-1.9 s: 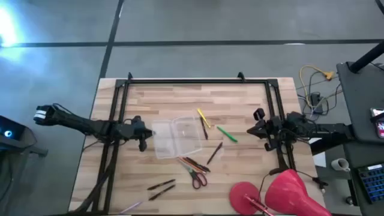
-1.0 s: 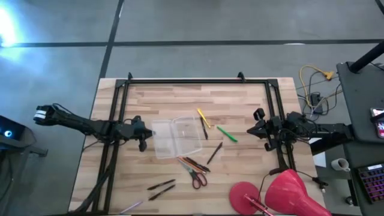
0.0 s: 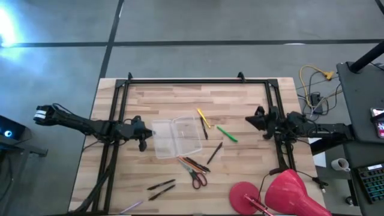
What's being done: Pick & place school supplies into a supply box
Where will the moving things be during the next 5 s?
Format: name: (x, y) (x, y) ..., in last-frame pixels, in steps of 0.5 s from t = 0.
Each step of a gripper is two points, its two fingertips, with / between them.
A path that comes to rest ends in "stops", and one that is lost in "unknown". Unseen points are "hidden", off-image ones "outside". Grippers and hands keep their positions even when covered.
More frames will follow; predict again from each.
orange pencil: (192, 166) (192, 166) (192, 166) (192, 166) (192, 166) (192, 166) (192, 166) (192, 166) (193, 166) (195, 165) (202, 161)
black pen: (198, 164) (198, 164) (198, 164) (198, 164) (198, 164) (198, 164) (198, 164) (198, 164) (198, 164) (199, 163) (205, 158)
robot's left gripper: (155, 133)/(155, 133) (155, 133)/(155, 133) (155, 133)/(155, 133) (157, 132)/(157, 133) (155, 145)/(155, 145) (146, 137)/(146, 138) (148, 138)/(148, 139) (148, 139)/(148, 139) (148, 139)/(148, 140) (149, 140)/(149, 140) (152, 139)/(152, 139)
robot's right gripper: (245, 118)/(245, 118) (238, 126)/(238, 126) (238, 113)/(238, 113) (239, 122)/(242, 121) (234, 133)/(237, 131) (229, 138)/(232, 134) (219, 148)/(222, 142) (206, 171)/(208, 165) (197, 185)/(200, 180) (198, 182)/(202, 177) (208, 177)/(212, 172)

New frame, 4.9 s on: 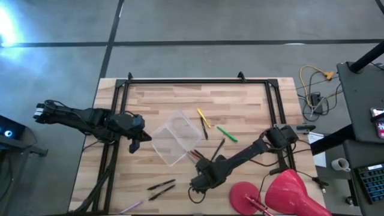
red-handled scissors: (201, 170) (201, 170) (201, 171) (200, 172) (194, 165) (188, 158) (178, 152) (170, 148) stops
robot's left gripper: (152, 139)/(152, 139) (152, 139)/(152, 139) (152, 139)/(152, 139) (152, 139)/(152, 139) (152, 139)/(152, 139) (150, 139)/(150, 140) (147, 134)/(147, 134) (151, 141)/(151, 141) (158, 151)/(158, 151) (165, 152)/(162, 155) (173, 152)/(169, 154)
robot's right gripper: (208, 176)/(212, 172) (209, 178)/(213, 174) (207, 181)/(212, 176) (211, 177)/(214, 175) (213, 183)/(214, 181) (192, 163)/(193, 162) (184, 138)/(184, 138) (181, 140)/(182, 139) (187, 138)/(191, 131) (199, 131)/(203, 122) (204, 130)/(208, 121)

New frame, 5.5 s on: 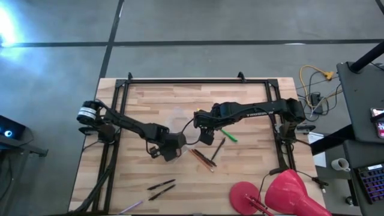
clear plastic supply box: (175, 134) (174, 132) (173, 129) stops
robot's left gripper: (175, 150)/(172, 152) (178, 147)/(175, 149) (181, 142)/(177, 146) (182, 142)/(176, 147) (180, 143)/(176, 146) (176, 143)/(172, 146) (174, 144)/(170, 147) (175, 142)/(174, 143) (179, 137)/(179, 137) (178, 137)/(175, 142) (178, 136)/(175, 142)

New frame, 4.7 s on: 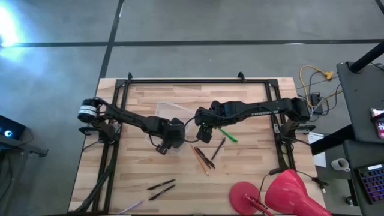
clear plastic supply box: (171, 128) (171, 128) (172, 127) (172, 127) (170, 124) (169, 120) (167, 117) (171, 126) (171, 125) (170, 128) (170, 128)
red-handled scissors: hidden hidden hidden hidden hidden hidden hidden (179, 116) (180, 120) (176, 124) (176, 124)
robot's left gripper: (178, 137)/(174, 143) (179, 136)/(177, 141) (177, 139)/(174, 143) (175, 139)/(174, 141) (177, 134)/(176, 136) (179, 117)/(179, 120) (176, 111)/(176, 114) (185, 115)/(185, 119) (179, 120)/(179, 122) (172, 121)/(171, 124) (176, 111)/(177, 114)
robot's right gripper: (201, 127)/(205, 119) (202, 127)/(206, 119) (202, 127)/(206, 119) (202, 127)/(206, 119) (202, 126)/(206, 118) (202, 122)/(207, 114) stops

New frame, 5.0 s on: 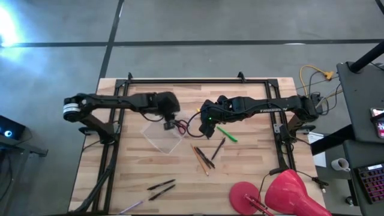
clear plastic supply box: (170, 128) (169, 128) (164, 128) (159, 131) stops
red-handled scissors: (176, 124) (176, 125) (173, 131) (167, 135) stops
green highlighter: (227, 134) (227, 134) (227, 134) (227, 134) (227, 134) (227, 134) (227, 134) (220, 133) (193, 131) (175, 131) (175, 128)
robot's left gripper: (176, 111)/(177, 114) (184, 115)/(185, 118) (174, 127)/(174, 130) (175, 117)/(176, 120) (169, 110)/(170, 112) (162, 113)/(163, 115) (162, 117)/(163, 119) (158, 123)/(159, 125) (150, 127)/(152, 130) (145, 128)/(147, 131) (144, 128)/(146, 131)
robot's right gripper: (204, 120)/(209, 113) (204, 120)/(209, 113) (204, 123)/(209, 116) (206, 123)/(212, 117) (214, 128)/(220, 122) (221, 134)/(226, 128) (224, 134)/(227, 130) (216, 130)/(217, 130) (187, 126)/(188, 125) (168, 125)/(168, 125) (168, 121)/(172, 119)

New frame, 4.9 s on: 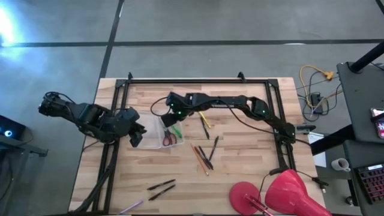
yellow highlighter: (204, 118) (204, 118) (204, 118) (204, 118) (204, 118) hidden hidden hidden (179, 119) (178, 123) (176, 128)
robot's left gripper: (145, 128)/(146, 131) (144, 129)/(146, 131) (144, 135)/(146, 138) (152, 151)/(152, 154) (154, 164)/(154, 167) (151, 164)/(152, 168) (150, 164)/(150, 168) (145, 155)/(146, 158) (143, 154)/(144, 157) (142, 163)/(142, 166) (149, 173)/(148, 176)
robot's right gripper: (169, 122)/(172, 121) (171, 118)/(176, 113) (191, 119)/(194, 112) (211, 131)/(213, 123) (213, 134)/(218, 128) (206, 128)/(212, 123) (208, 124)/(209, 124) (188, 119)/(188, 119) (173, 130)/(173, 130) (172, 133)/(177, 132) (197, 147)/(200, 139)

